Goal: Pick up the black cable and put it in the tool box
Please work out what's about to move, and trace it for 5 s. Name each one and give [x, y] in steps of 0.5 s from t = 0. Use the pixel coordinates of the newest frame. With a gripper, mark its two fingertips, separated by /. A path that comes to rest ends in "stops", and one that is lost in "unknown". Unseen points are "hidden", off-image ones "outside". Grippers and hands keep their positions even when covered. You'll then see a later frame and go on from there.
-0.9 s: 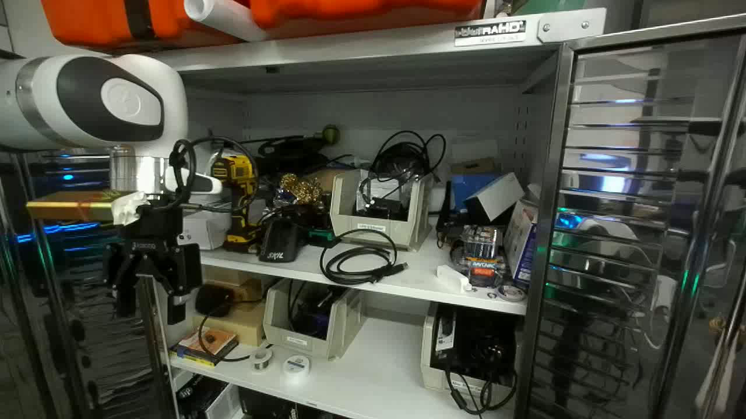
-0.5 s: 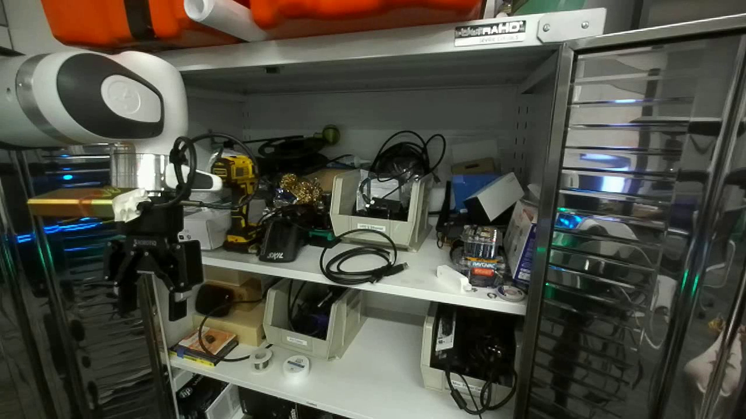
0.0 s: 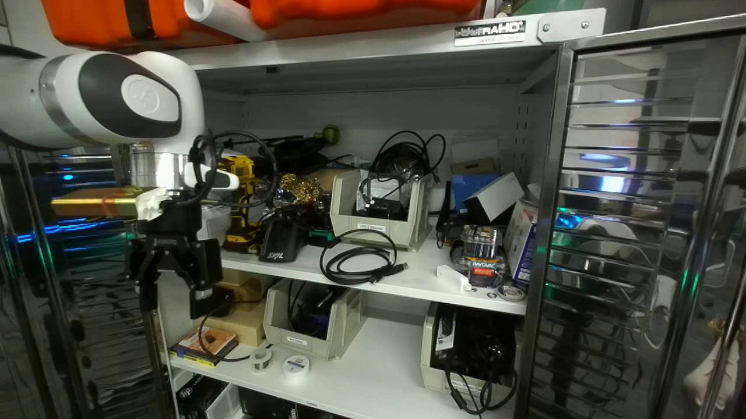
coiled black cable: [360, 258] [360, 258] [360, 258] [360, 258] [360, 258] [360, 258] [354, 258] [338, 259] [324, 254] [331, 235] [356, 206]
gripper: [200, 315]/[153, 311] [298, 295]/[256, 290] [340, 276]/[304, 265] [369, 280]/[336, 263] [392, 285]/[362, 265] [388, 290]/[361, 270] [375, 286]/[361, 277] [359, 282]/[352, 278] [342, 275]/[334, 273] [353, 244]/[345, 243] [377, 211]/[369, 211]

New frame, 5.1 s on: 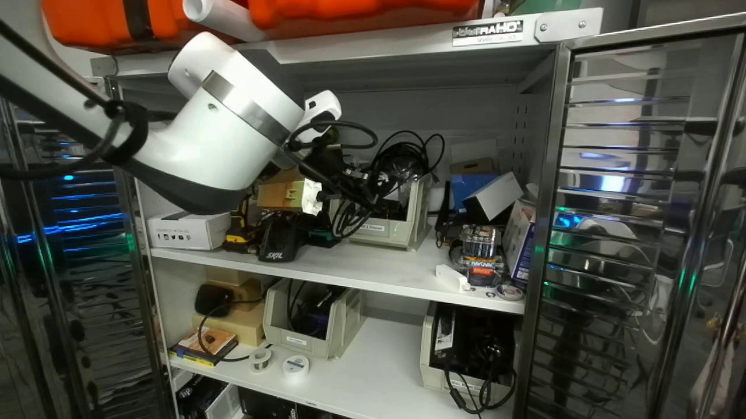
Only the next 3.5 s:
coiled black cable: [359, 203] [378, 189] stops
gripper: [380, 207]/[372, 207] [397, 188]/[389, 188] [399, 187]/[392, 187] [394, 181]/[387, 181] [405, 185]/[392, 186] [400, 188]/[374, 190] [383, 196]/[356, 200] [361, 201]/[331, 200]

